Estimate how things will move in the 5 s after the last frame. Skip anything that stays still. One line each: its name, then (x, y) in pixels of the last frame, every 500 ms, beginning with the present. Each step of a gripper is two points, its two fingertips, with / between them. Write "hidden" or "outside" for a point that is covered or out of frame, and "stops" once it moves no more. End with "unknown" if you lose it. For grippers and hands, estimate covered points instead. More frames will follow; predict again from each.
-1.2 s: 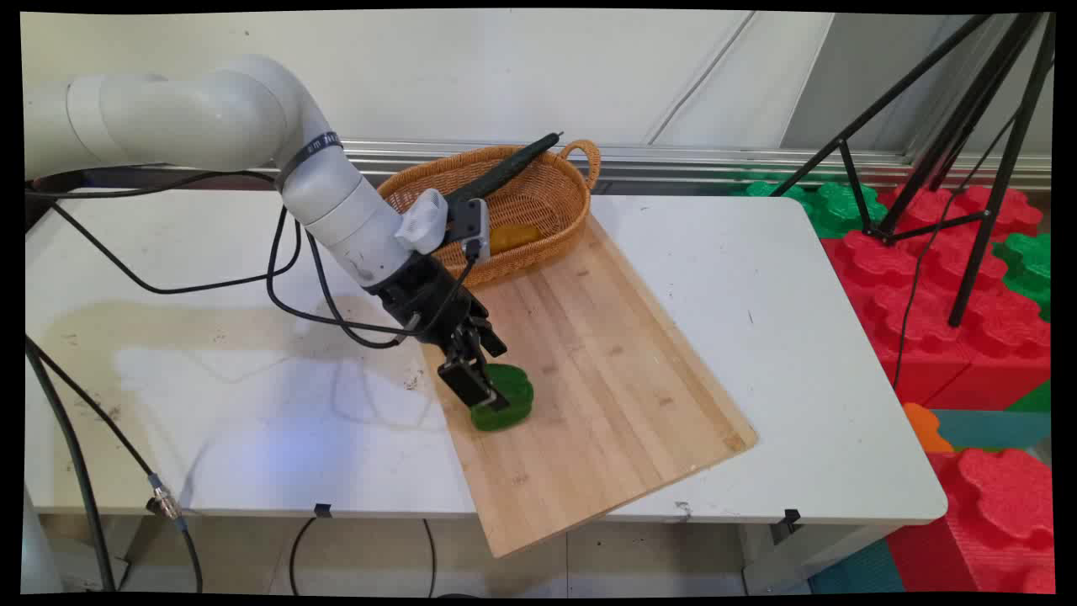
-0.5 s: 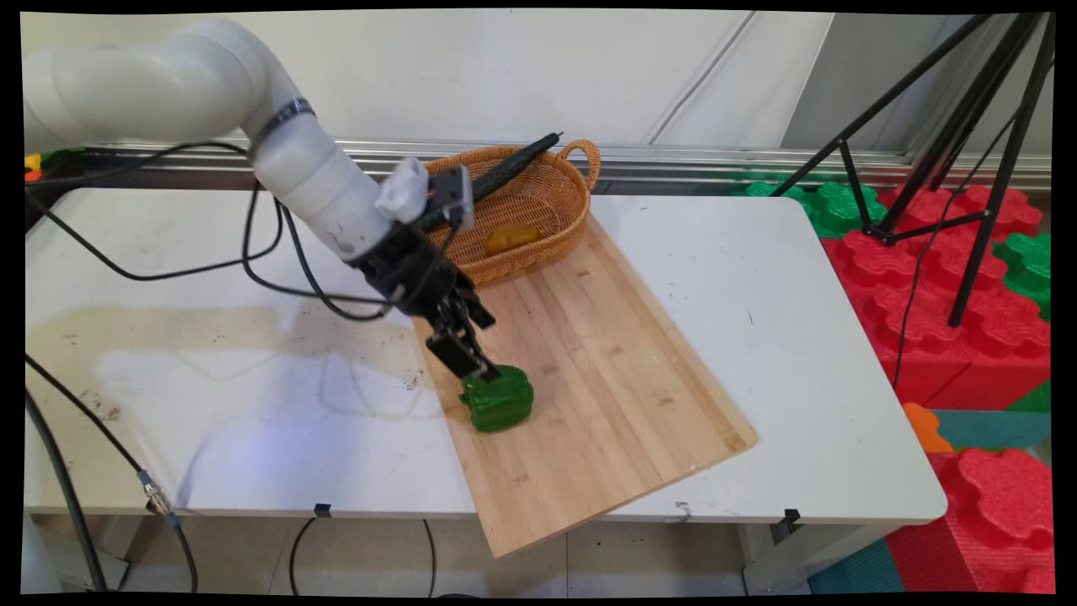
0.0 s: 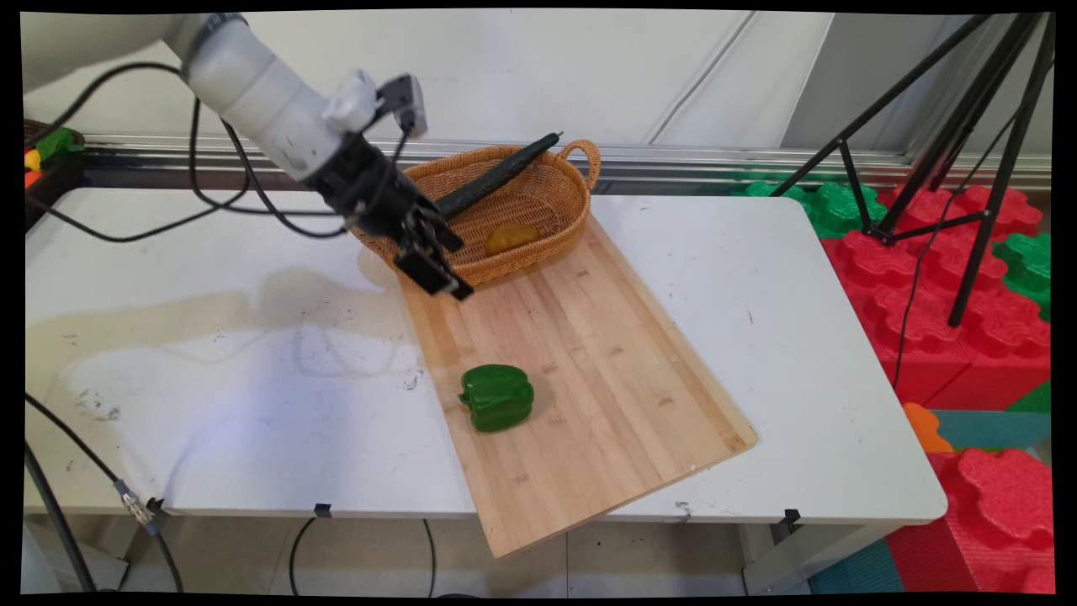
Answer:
long dark green cucumber: (473, 190) (473, 190) (473, 190) (473, 190) (473, 190) (470, 187) (466, 182) (461, 177) (452, 155) (458, 145) (477, 189)
black robot gripper: (465, 295)/(458, 246) (443, 252)/(436, 207) (422, 209)/(414, 168) (435, 216)/(425, 177) (448, 223)/(436, 187) (449, 221)/(438, 189) (444, 214)/(434, 187) (438, 208)/(429, 185) (427, 187)/(420, 165) (430, 179)/(423, 157) (441, 225)/(436, 203)

